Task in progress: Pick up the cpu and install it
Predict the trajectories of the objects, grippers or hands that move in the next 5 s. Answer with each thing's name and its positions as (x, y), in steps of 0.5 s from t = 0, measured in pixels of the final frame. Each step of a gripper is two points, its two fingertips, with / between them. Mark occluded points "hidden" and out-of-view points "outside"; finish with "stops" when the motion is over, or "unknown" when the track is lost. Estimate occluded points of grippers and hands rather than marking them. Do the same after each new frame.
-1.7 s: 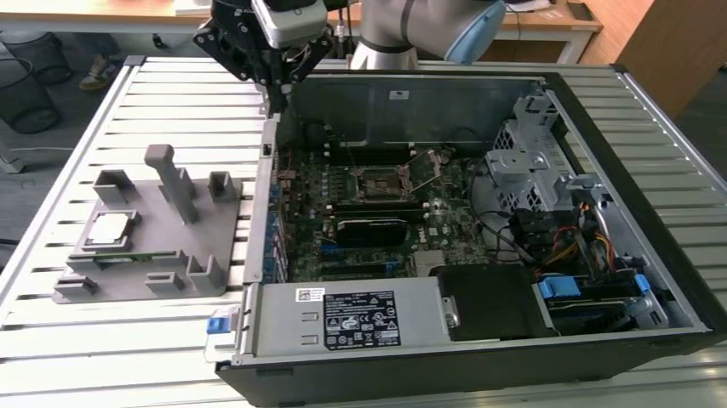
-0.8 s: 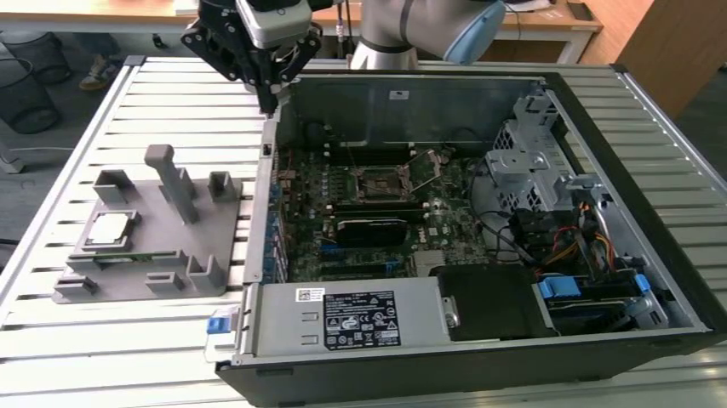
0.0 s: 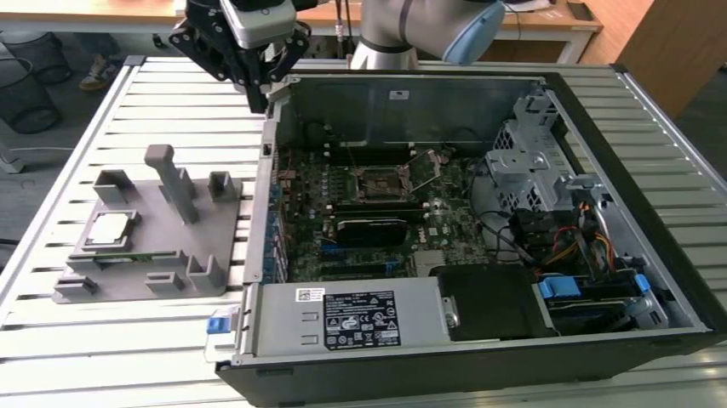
gripper: (260, 115)/(259, 115) (250, 116)/(250, 116) (245, 118)/(244, 117) (239, 121)/(238, 121) (229, 123)/(229, 123) (218, 123)/(218, 123) (209, 125)/(208, 125) (205, 128)/(205, 128) (199, 130)/(198, 130) (188, 130)/(187, 130) (178, 131)/(177, 131)

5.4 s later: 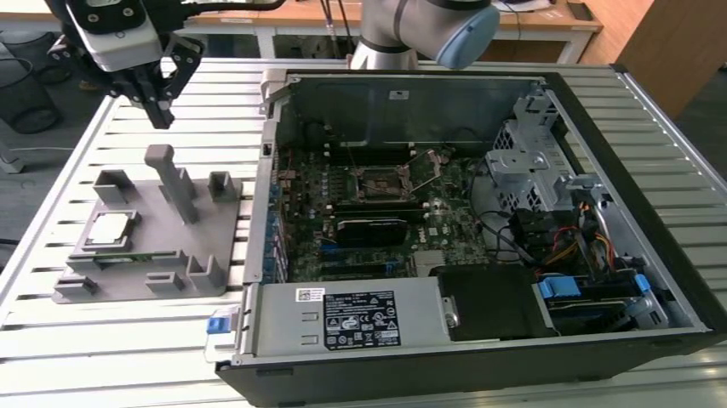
gripper: (168, 131)/(168, 131) (157, 132)/(156, 132) (147, 132)/(146, 132) (137, 132)/(136, 132) (128, 133)/(127, 133) (119, 133)/(118, 133) (110, 134)/(110, 134) (102, 134)/(102, 134) (94, 135)/(94, 135) (84, 136)/(84, 136) (72, 136)/(71, 136)

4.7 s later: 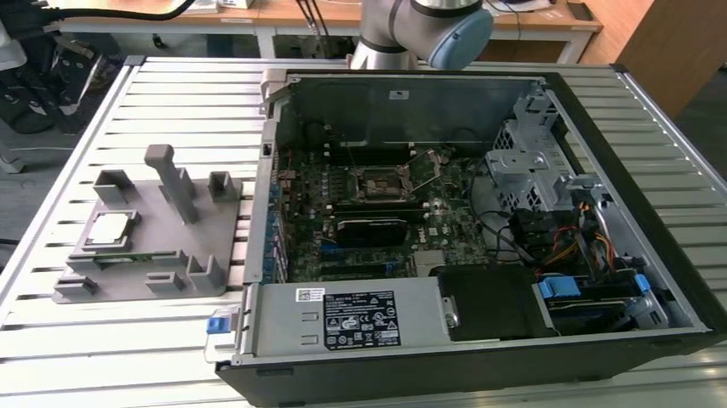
gripper: (79, 136)/(78, 136) (67, 137)/(67, 137) (56, 137)/(56, 137) (47, 137)/(46, 137) (40, 138)/(40, 138) (39, 139)/(38, 139) (40, 141)/(39, 141) (42, 145)/(41, 145) (43, 148)/(43, 148) (52, 150)/(35, 150) (60, 155)/(30, 155)

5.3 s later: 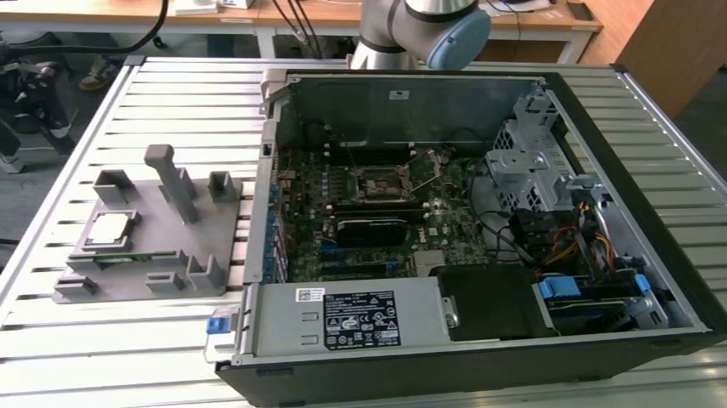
gripper: (69, 157)/(24, 158) (77, 160)/(19, 160) (79, 162)/(21, 163) (81, 165)/(23, 166) (81, 167)/(24, 168) (83, 171)/(27, 172) (86, 174)/(29, 175) (87, 176)/(31, 178) (89, 178)/(33, 179) stops

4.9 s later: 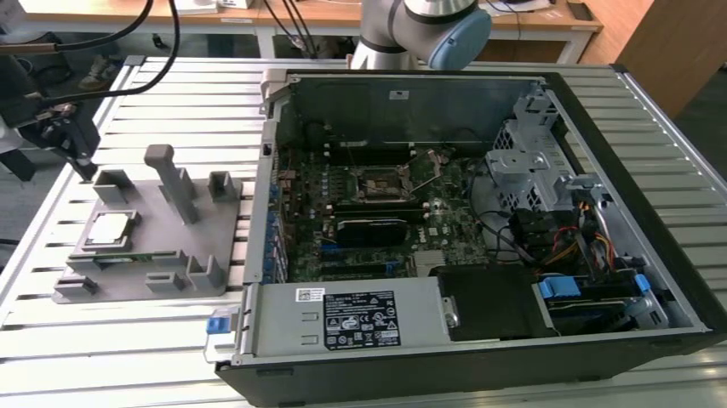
gripper: (91, 182)/(37, 182) (93, 184)/(38, 184) (94, 186)/(41, 186) (96, 189)/(43, 189) (99, 194)/(46, 194) (101, 197)/(49, 197) (102, 199)/(51, 200) (104, 201)/(52, 201) (105, 202)/(54, 203) stops

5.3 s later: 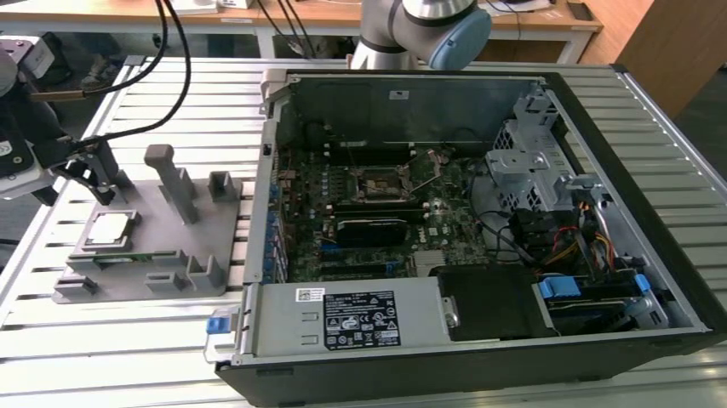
gripper: (108, 207)/(57, 207) (110, 209)/(59, 209) (111, 211)/(61, 211) (112, 212)/(63, 213) (113, 213)/(64, 214) (114, 213)/(65, 214) (115, 215)/(66, 216) stops

